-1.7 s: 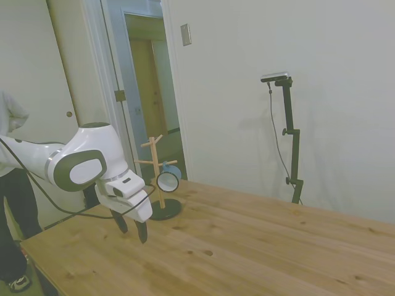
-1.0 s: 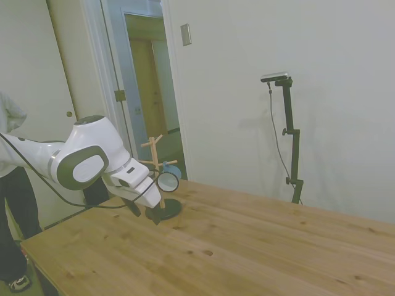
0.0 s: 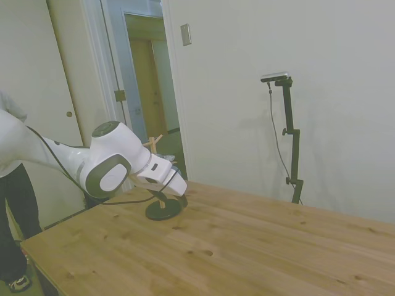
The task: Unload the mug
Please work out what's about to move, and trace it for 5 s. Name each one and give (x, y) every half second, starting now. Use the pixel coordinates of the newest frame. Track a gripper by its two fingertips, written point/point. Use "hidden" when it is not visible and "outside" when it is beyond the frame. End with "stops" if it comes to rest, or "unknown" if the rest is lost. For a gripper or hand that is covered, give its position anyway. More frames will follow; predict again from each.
gripper: (184, 205)/(165, 200) (191, 197)/(173, 192) (189, 192)/(171, 188) (188, 189)/(170, 186) (187, 185)/(170, 183) (190, 183)/(173, 181) (190, 183)/(173, 181) (188, 181)/(175, 180) (184, 181)/(178, 180) (181, 180)/(181, 180) (179, 180)/(179, 180)

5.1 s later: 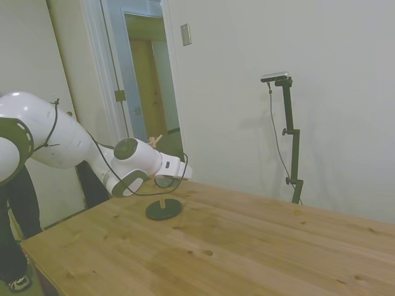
blue enamel mug: (167, 175) (168, 171) (169, 167) (172, 163) (177, 160) (190, 164) (208, 179) (221, 200) (224, 216) (224, 232) (224, 238)
gripper: (179, 179)/(179, 179) (179, 177)/(179, 177) (182, 173)/(182, 173) (186, 168)/(186, 168) (190, 165)/(190, 165) (201, 166)/(201, 166) (221, 180)/(221, 180) (236, 204)/(236, 204) (237, 216)/(237, 216) (237, 234)/(237, 234) (237, 242)/(237, 242)

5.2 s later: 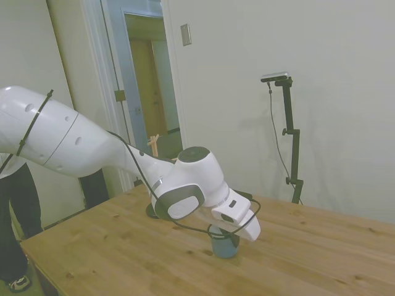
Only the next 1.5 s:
gripper: (236, 244)/(236, 244) (236, 245)/(236, 245) (240, 242)/(233, 239) (233, 209)/(218, 205)

